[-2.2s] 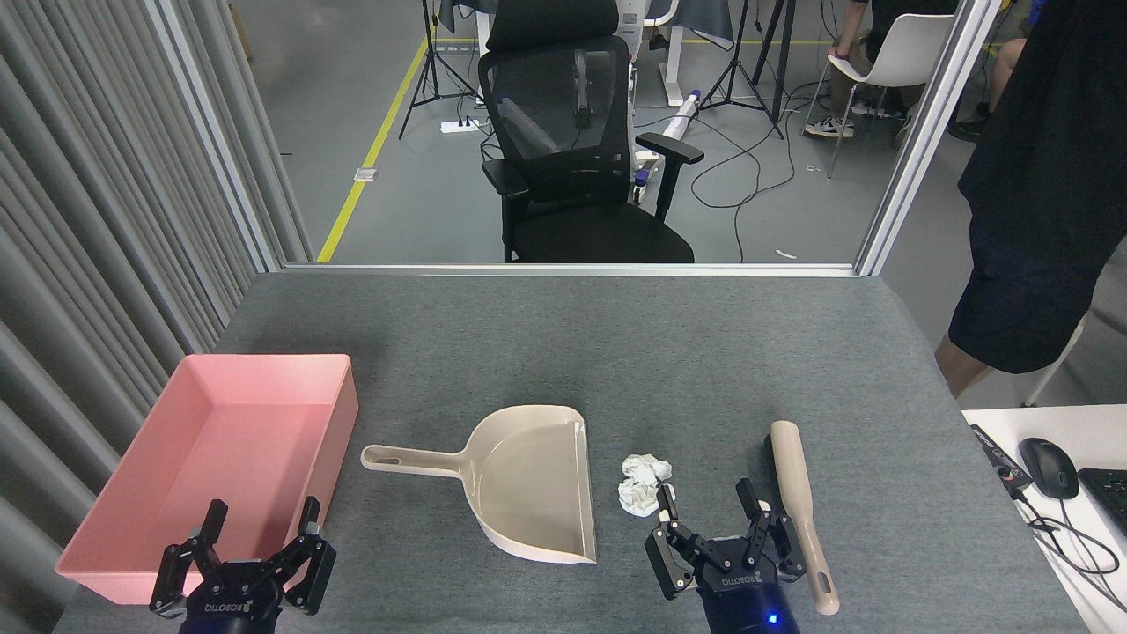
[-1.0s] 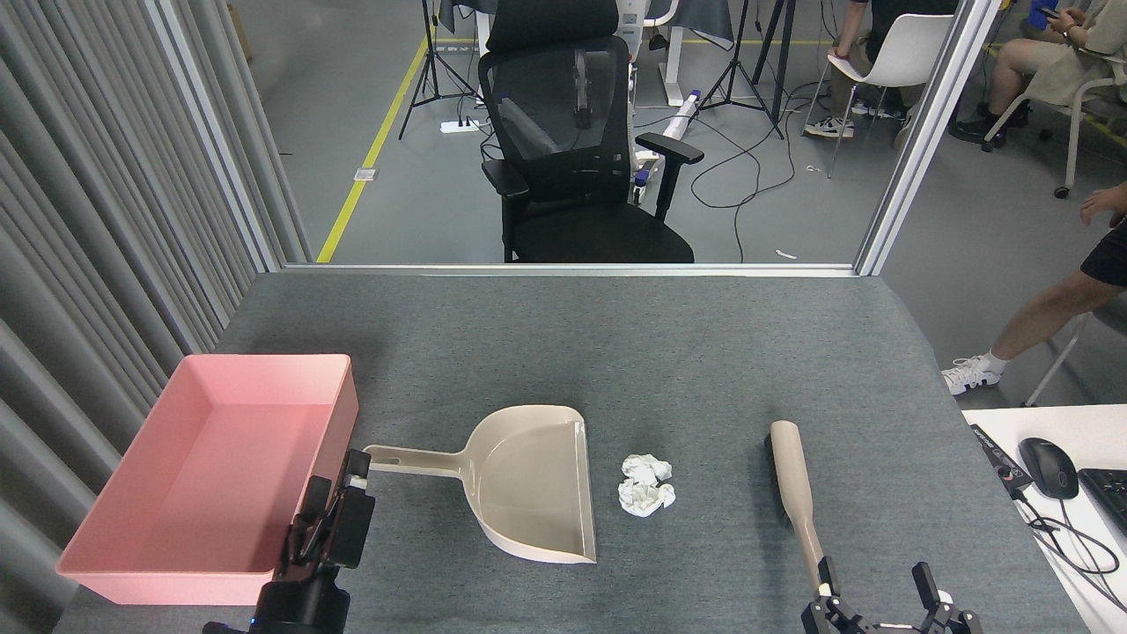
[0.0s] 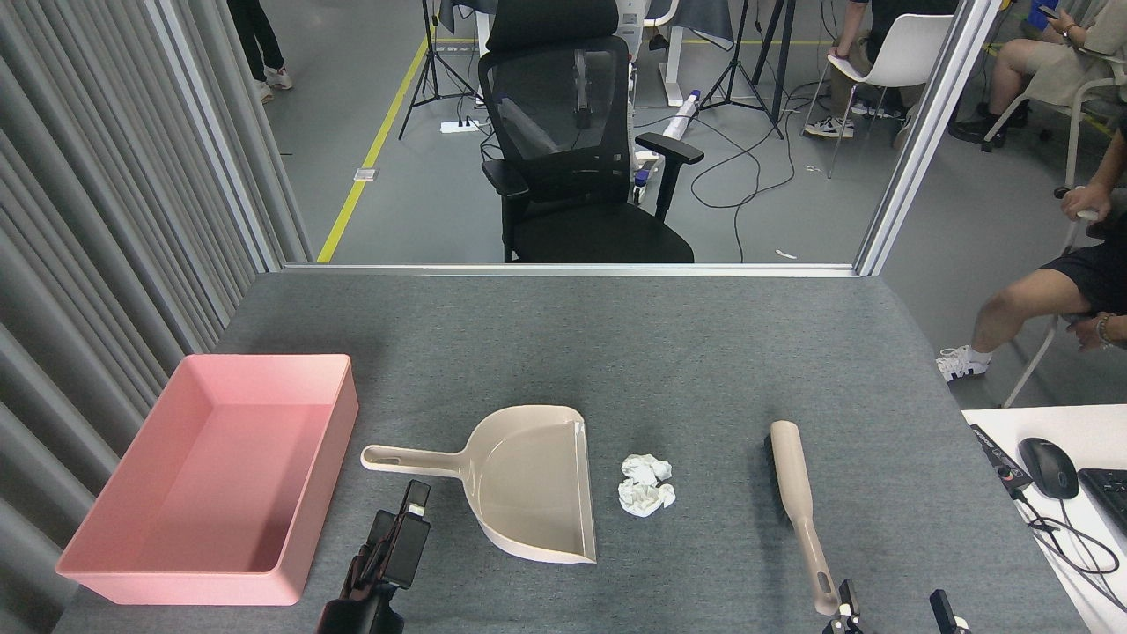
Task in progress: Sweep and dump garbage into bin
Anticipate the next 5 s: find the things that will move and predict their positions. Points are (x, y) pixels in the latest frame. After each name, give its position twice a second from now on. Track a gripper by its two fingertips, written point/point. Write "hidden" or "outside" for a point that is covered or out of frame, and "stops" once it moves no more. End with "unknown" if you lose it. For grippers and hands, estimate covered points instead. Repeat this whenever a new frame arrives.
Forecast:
beige hand brush: (798, 505) (798, 505) (798, 505) (798, 505) (798, 505) (785, 504) (778, 501) (782, 496) (783, 491) stops
robot's left gripper: (398, 517)/(426, 488) (398, 518)/(426, 489) (401, 517)/(429, 488) (401, 516)/(429, 488) (402, 509)/(430, 481) (401, 509)/(429, 480) (405, 502)/(432, 473) (410, 486)/(437, 455) (412, 498)/(438, 461) (408, 492)/(429, 452) (412, 480)/(426, 448)
robot's right gripper: (934, 588)/(848, 579) (888, 575)/(816, 570) (865, 572)/(799, 569) (851, 578)/(794, 575) (843, 574)/(793, 571) (821, 570)/(796, 569) (810, 571)/(802, 571) (816, 568)/(809, 567) stops

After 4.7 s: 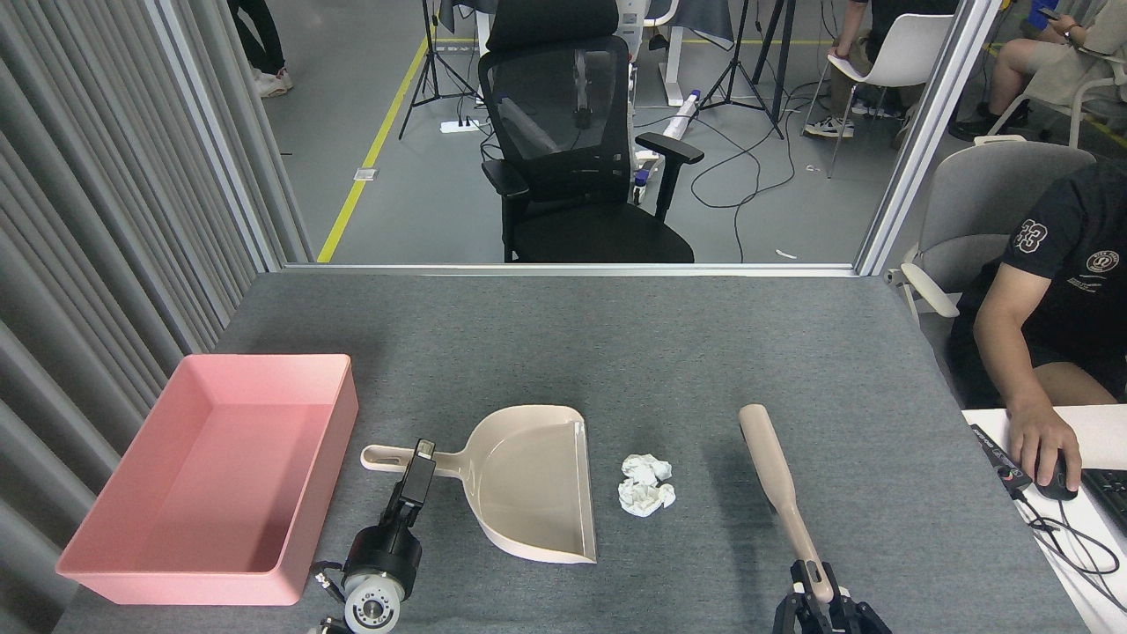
beige dustpan: (514, 479) (514, 479) (516, 476) (518, 475) (521, 478) (520, 480) (518, 482) (513, 466) (490, 424) (406, 398) (214, 380)
beige hand brush: (780, 490) (780, 486) (780, 486) (771, 484) (709, 499) (617, 492) (621, 466) (734, 466) (789, 497) stops
crumpled white paper ball: (646, 470) (646, 470) (646, 470) (646, 470) (639, 471) (577, 472) (519, 472) (517, 456) (495, 417) (416, 398) (223, 380)
crumpled white paper ball: (645, 497) (645, 497) (645, 497) (645, 497) (639, 498) (579, 510) (522, 521) (518, 503) (497, 463) (415, 439) (222, 422)
robot's left gripper: (412, 488)/(432, 448) (407, 472)/(419, 444) (413, 457)/(419, 441) (422, 452)/(425, 443) (428, 455)/(431, 446) (424, 455)/(427, 446) (421, 463)/(424, 454) (417, 447)/(419, 439) (385, 412)/(387, 404) (290, 388)/(290, 380) (47, 377)/(46, 368)
robot's right gripper: (813, 562)/(805, 562) (812, 559)/(805, 559) (812, 559)/(804, 558) (805, 557)/(798, 557) (756, 566)/(749, 565) (654, 580)/(648, 580) (597, 517)/(590, 517) (800, 553)/(792, 553) (827, 575)/(819, 575) stops

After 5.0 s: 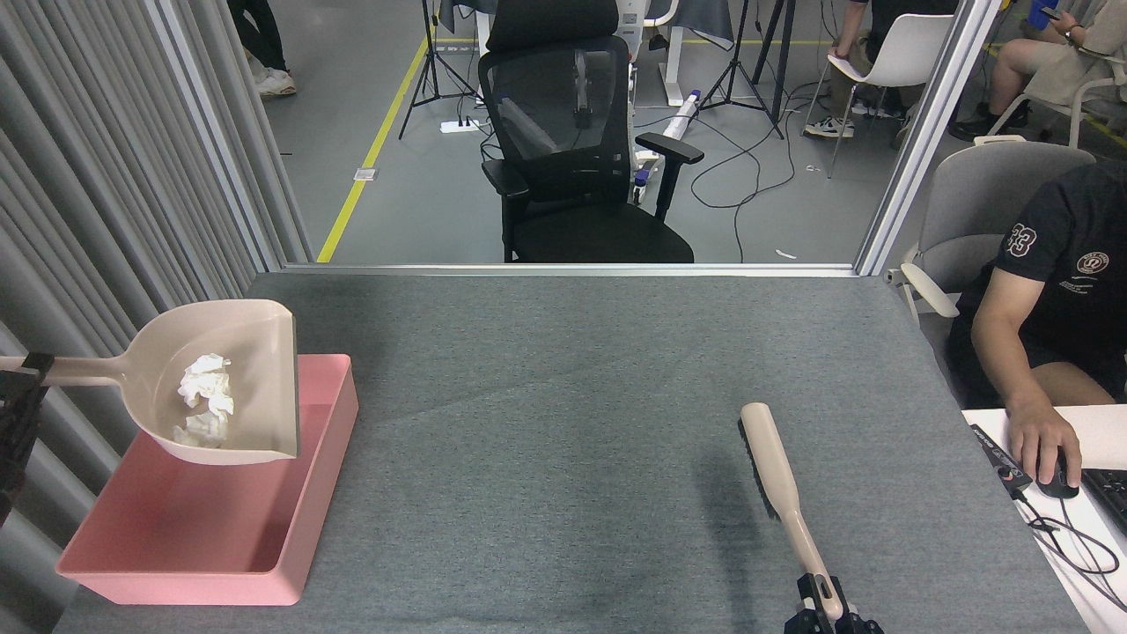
beige dustpan: (197, 379) (109, 402) (101, 394) (149, 337) (377, 318) (527, 408) (551, 446) (560, 470) (557, 460) (557, 477) (557, 477)
crumpled white paper ball: (206, 379) (149, 420) (257, 473) (280, 465) stops
crumpled white paper ball: (206, 421) (141, 456) (209, 486) (257, 491) stops
robot's left gripper: (35, 381)/(34, 372) outside outside outside (264, 303)/(263, 299) (422, 387)/(423, 383) (447, 434)/(447, 430) (462, 446)/(463, 441) (458, 443)/(460, 433) (449, 480)/(464, 442) (435, 502)/(455, 464)

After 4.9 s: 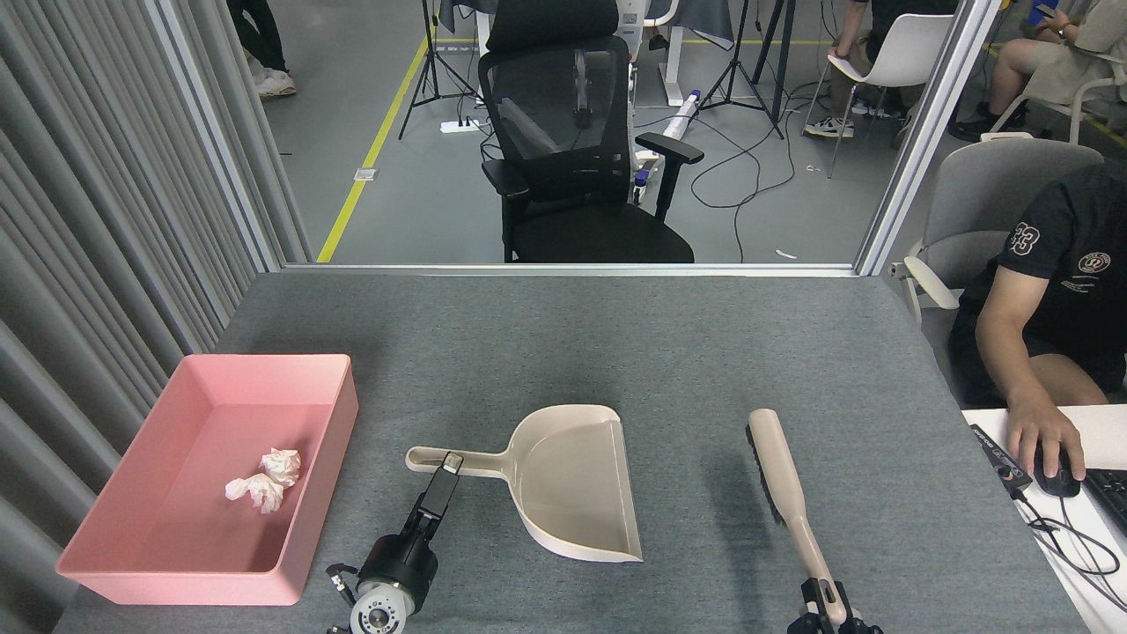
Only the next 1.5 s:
beige hand brush: (787, 504) (796, 504) (730, 523) (725, 529)
robot's left gripper: (442, 500)/(462, 463) (399, 518)/(422, 483) (343, 512)/(382, 490) (226, 488)/(303, 483)
robot's right gripper: (827, 580)/(817, 578) (848, 579)/(820, 578) (871, 582)/(815, 581) (898, 492)/(823, 487)

